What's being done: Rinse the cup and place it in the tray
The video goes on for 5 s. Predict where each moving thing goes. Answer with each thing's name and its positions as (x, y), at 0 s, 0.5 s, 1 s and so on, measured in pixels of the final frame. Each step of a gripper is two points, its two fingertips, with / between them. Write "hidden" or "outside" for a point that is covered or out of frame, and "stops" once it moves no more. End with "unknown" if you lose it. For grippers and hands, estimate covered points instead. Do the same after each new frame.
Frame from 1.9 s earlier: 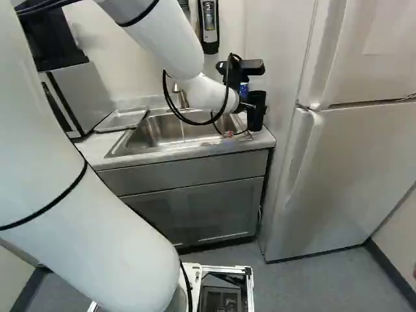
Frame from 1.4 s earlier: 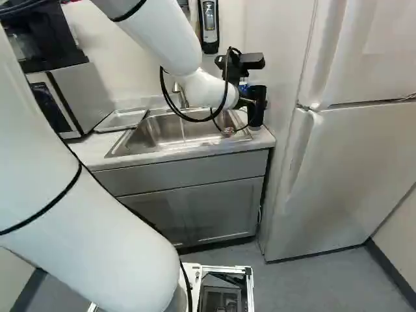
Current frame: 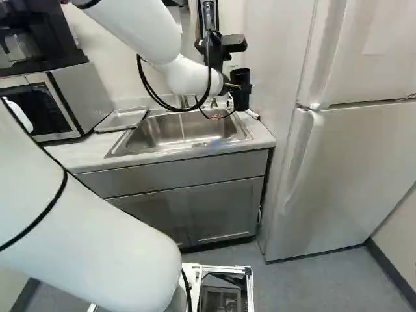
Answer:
black cup: (240, 90) (226, 96) (211, 104) (199, 112) (191, 118) (186, 119) (182, 118) stops
robot gripper: (237, 83)/(251, 87) (221, 88)/(235, 93) (206, 96)/(222, 101) (193, 103)/(210, 108) (184, 109)/(201, 113) (178, 111)/(196, 114) (174, 111)/(192, 112) (174, 111)/(192, 110) stops

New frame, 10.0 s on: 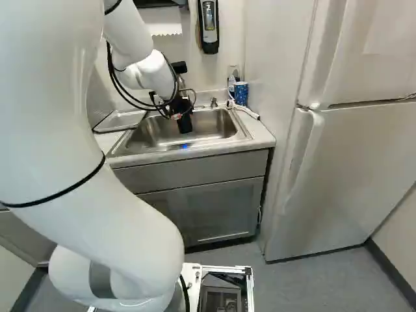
black cup: (183, 115) (183, 115) (183, 115) (174, 115) (165, 114) (157, 107) (155, 96) (150, 86) (147, 84) stops
robot gripper: (174, 110)/(192, 107) (174, 110)/(192, 107) (174, 110)/(192, 107) (164, 110)/(182, 107) (154, 109)/(173, 105) (147, 103)/(166, 99) (144, 92)/(164, 88) (139, 82)/(159, 79) (138, 79)/(157, 76) (138, 78)/(157, 79) (138, 77)/(157, 82)

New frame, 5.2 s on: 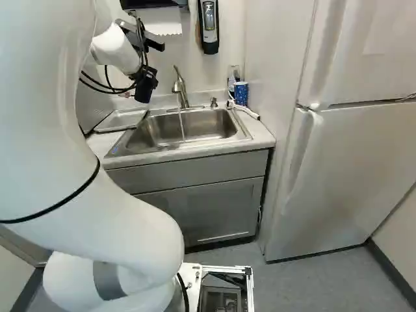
robot gripper: (138, 77)/(157, 83) (140, 75)/(155, 86) (142, 73)/(154, 88) (144, 72)/(151, 90) (146, 72)/(148, 90) (148, 72)/(146, 90) (150, 72)/(144, 90) (150, 72)/(144, 90) (148, 72)/(147, 90) (145, 72)/(149, 90) (143, 72)/(152, 89)

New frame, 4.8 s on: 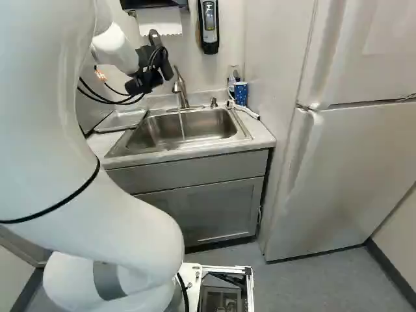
black cup: (144, 83) (144, 83) (145, 83) (146, 84) (146, 84) (147, 84) (144, 84) (136, 84) (127, 85) (121, 87) (120, 91)
robot gripper: (144, 72)/(151, 90) (142, 73)/(153, 88) (140, 74)/(155, 86) (139, 76)/(157, 83) (138, 77)/(157, 80) (137, 78)/(157, 78) (135, 79)/(155, 77) (127, 80)/(147, 77) (117, 82)/(137, 79) (112, 84)/(132, 81) (110, 88)/(130, 84)

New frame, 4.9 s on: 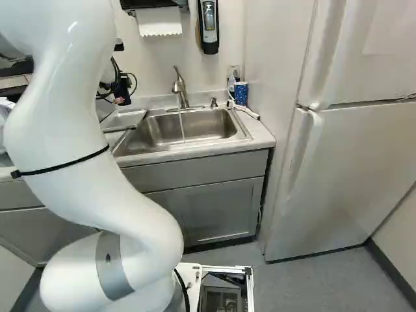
black cup: (120, 90) (121, 96) (123, 101) (124, 106) stops
robot gripper: (110, 86)/(130, 83) (112, 92)/(132, 89) (114, 98)/(134, 95) (113, 103)/(137, 99) (107, 104)/(142, 99) (106, 101)/(142, 96) (104, 96)/(141, 90) (101, 89)/(138, 83) (101, 81)/(139, 75) (107, 74)/(146, 69) (112, 67)/(153, 62)

